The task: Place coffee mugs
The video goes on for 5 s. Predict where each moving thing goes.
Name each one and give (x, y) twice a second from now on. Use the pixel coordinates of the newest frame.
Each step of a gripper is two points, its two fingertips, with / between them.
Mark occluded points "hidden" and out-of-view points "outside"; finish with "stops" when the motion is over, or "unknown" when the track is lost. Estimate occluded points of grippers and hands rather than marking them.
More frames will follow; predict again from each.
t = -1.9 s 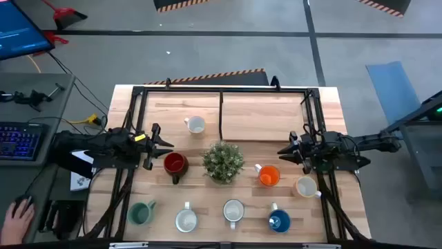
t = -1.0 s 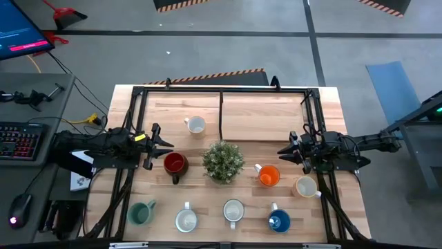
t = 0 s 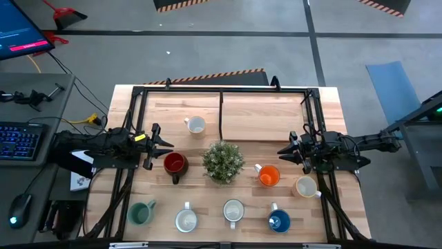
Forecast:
robot's left gripper: (174, 147)/(174, 151) (174, 147)/(174, 151) (173, 135)/(173, 138) (172, 133)/(172, 136) (166, 122)/(167, 125) (181, 105)/(182, 109) (187, 119)/(187, 123) stops
robot's right gripper: (278, 158)/(277, 154) (278, 156)/(277, 153) (277, 140)/(277, 137) (278, 135)/(278, 132) (280, 128)/(281, 125) (283, 124)/(284, 121) (281, 121)/(283, 118) (273, 140)/(274, 136) (267, 159)/(268, 156) (266, 170)/(266, 166) (266, 172)/(267, 168)

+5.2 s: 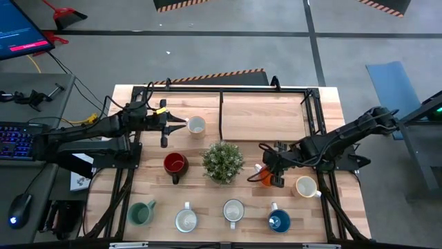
orange mug: (268, 176) (268, 176) (268, 176) (269, 171) (270, 147) (271, 123) (273, 103) (274, 104) stops
robot's right gripper: (265, 169)/(266, 166) (267, 169)/(268, 165) (265, 170)/(266, 168) (268, 163)/(268, 163) (265, 132)/(265, 132) (269, 107)/(269, 107) (279, 102)/(279, 102) (279, 103)/(279, 103) (279, 103)/(281, 102) (279, 102)/(283, 99) (281, 96)/(285, 94)

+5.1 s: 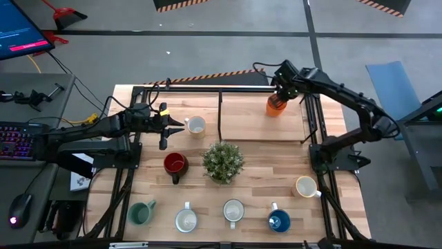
orange mug: (276, 106) (276, 106) (276, 106) (279, 106) (283, 105) (287, 105) (291, 105) (293, 104) (295, 103) hidden (295, 103)
robot's right gripper: (279, 97)/(282, 95) (262, 101)/(264, 98) (260, 104)/(263, 101) (264, 105)/(267, 102) (269, 106)/(271, 103) (274, 106)/(276, 103) (278, 106)/(280, 103) (281, 106)/(284, 103) (283, 107)/(286, 105) (277, 117)/(279, 113) (288, 131)/(291, 127)

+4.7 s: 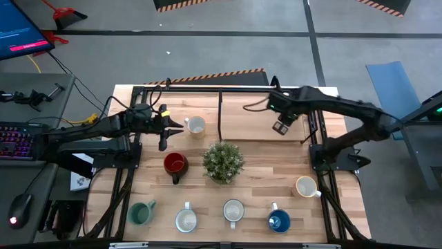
white patterned mug: (306, 187) (306, 187) (306, 187) hidden hidden hidden hidden hidden hidden hidden (297, 179)
robot's right gripper: (284, 120)/(287, 116) (295, 141)/(298, 137) (297, 174)/(300, 171) (307, 179)/(310, 176) (308, 178)/(311, 175) (310, 181)/(314, 178) (310, 181)/(313, 179) (311, 186)/(315, 184) (310, 187)/(314, 186) (309, 185)/(313, 184) (301, 175)/(301, 175)

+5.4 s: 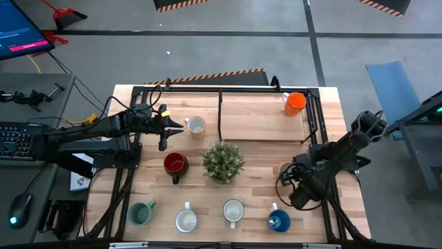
white patterned mug: (291, 172) (279, 149) (274, 123) (270, 108) (270, 106) stops
robot's right gripper: (295, 167)/(295, 167) (284, 140)/(284, 140) (277, 115)/(277, 115) (272, 103)/(272, 103) (274, 102)/(274, 102) (275, 101)/(275, 101) (275, 101)/(277, 99) (274, 95)/(277, 93) (258, 99)/(261, 97) (254, 103)/(257, 100) (259, 102)/(262, 100)

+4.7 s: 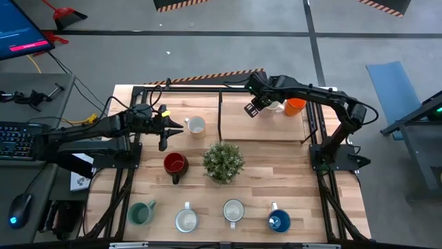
robot's left gripper: (183, 128)/(183, 131) (183, 129)/(183, 132) (182, 129)/(182, 132) (182, 129)/(182, 132) (182, 129)/(182, 132) (182, 129)/(182, 132) (182, 130)/(182, 133) (182, 130)/(182, 133) (186, 127)/(187, 131) (193, 126)/(193, 133) (194, 126)/(194, 133)
robot's right gripper: (257, 104)/(259, 102) (258, 104)/(260, 102) (262, 108)/(264, 106) (263, 106)/(266, 104) (253, 107)/(255, 104) (259, 118)/(261, 115) (274, 133)/(276, 130) (271, 164)/(273, 161) (269, 169)/(271, 166) (268, 172)/(270, 169) (269, 176)/(271, 172)

